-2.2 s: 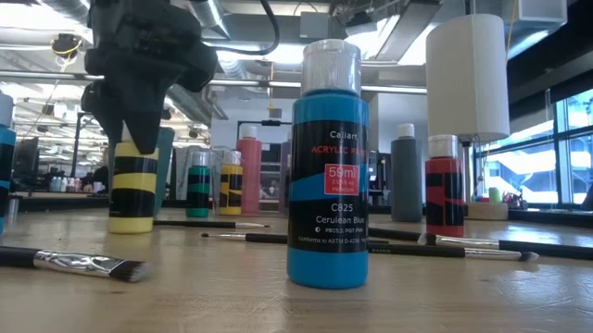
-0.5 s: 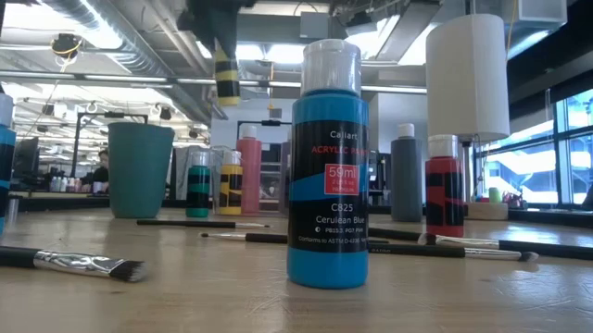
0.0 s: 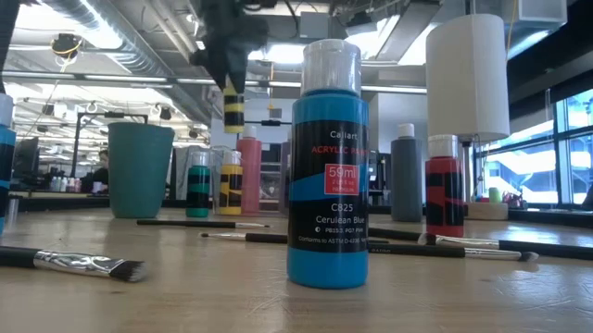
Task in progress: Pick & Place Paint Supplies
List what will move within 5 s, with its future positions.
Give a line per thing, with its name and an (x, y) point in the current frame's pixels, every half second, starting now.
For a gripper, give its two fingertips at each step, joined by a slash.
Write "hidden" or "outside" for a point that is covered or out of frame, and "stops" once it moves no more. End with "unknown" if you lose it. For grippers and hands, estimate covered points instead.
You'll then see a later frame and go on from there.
pale yellow paint bottle: (233, 102) (242, 134) (242, 141) (241, 149) (243, 158) (242, 159) (242, 163) (241, 170) (240, 177) (242, 182) (244, 183)
robot's left gripper: (231, 97)/(239, 93) (239, 127)/(251, 124) (239, 133)/(251, 131) (239, 143)/(251, 141) (240, 149)/(252, 147) (239, 149)/(250, 148) (240, 150)/(252, 149) (232, 170)/(244, 168) (237, 171)/(249, 170) stops

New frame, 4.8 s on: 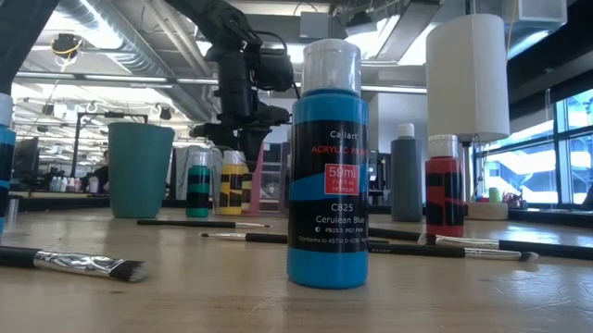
robot's left gripper: (238, 174)/(251, 172) (238, 174)/(252, 172) (235, 175)/(253, 173) (236, 173)/(256, 169) (236, 169)/(256, 165) (233, 164)/(253, 160) (224, 142)/(244, 137) (208, 92)/(224, 82) (201, 60)/(200, 43) (238, 124)/(221, 118) (265, 183)/(247, 184)

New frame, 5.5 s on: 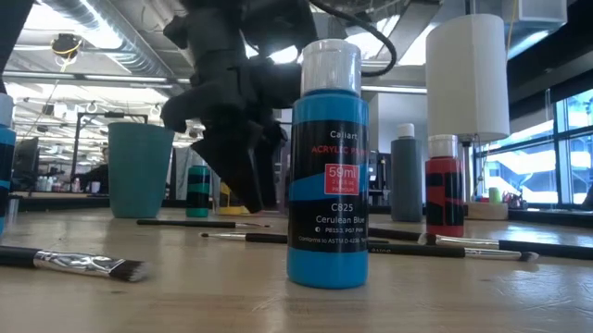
thin black paintbrush: (203, 224) (203, 224) (203, 224) (203, 224) (203, 224) (202, 220) (200, 216) (216, 195) (228, 83) (209, 37) (190, 30)
robot's left gripper: (273, 207)/(258, 210) (274, 213)/(261, 218) (271, 225)/(258, 231) (263, 230)/(255, 232) (259, 244)/(253, 247) (255, 245)/(254, 246) (256, 245)/(256, 245) (271, 193)/(271, 193) (295, 23)/(295, 23) outside outside

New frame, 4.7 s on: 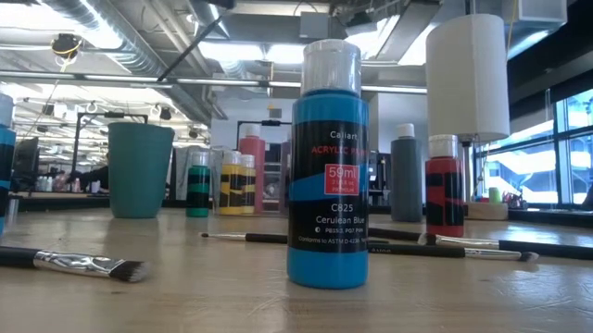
thin black paintbrush: (198, 39) (184, 24) (172, 63) (159, 103) (153, 121) (147, 140) (143, 156) (142, 163) hidden hidden hidden
robot's left gripper: (233, 4)/(233, 4) outside (179, 21)/(179, 21) (167, 40)/(167, 40) (164, 54)/(164, 54) (164, 84)/(164, 84) (160, 110)/(160, 110) (156, 122)/(157, 122) (157, 122)/(157, 122) (161, 107)/(163, 105) (173, 55)/(176, 44)

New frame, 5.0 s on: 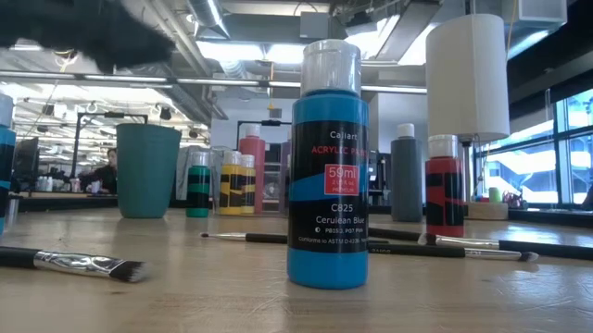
robot's left gripper: (173, 55)/(176, 44) outside (209, 46)/(207, 37) (212, 105)/(214, 99) (209, 116)/(209, 110) (218, 117)/(219, 111) (207, 129)/(208, 123) (208, 139)/(208, 135) (197, 150)/(196, 148) (201, 151)/(203, 148) (202, 151)/(205, 149)

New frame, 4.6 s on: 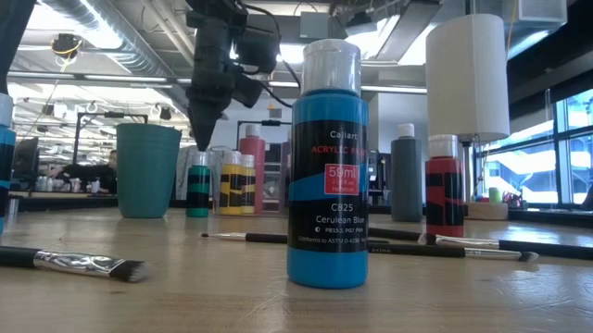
robot's left gripper: (202, 151)/(204, 148) (201, 150)/(204, 150) (202, 150)/(204, 149) (203, 151)/(206, 148) (201, 158)/(204, 155) (200, 167)/(201, 165) stops

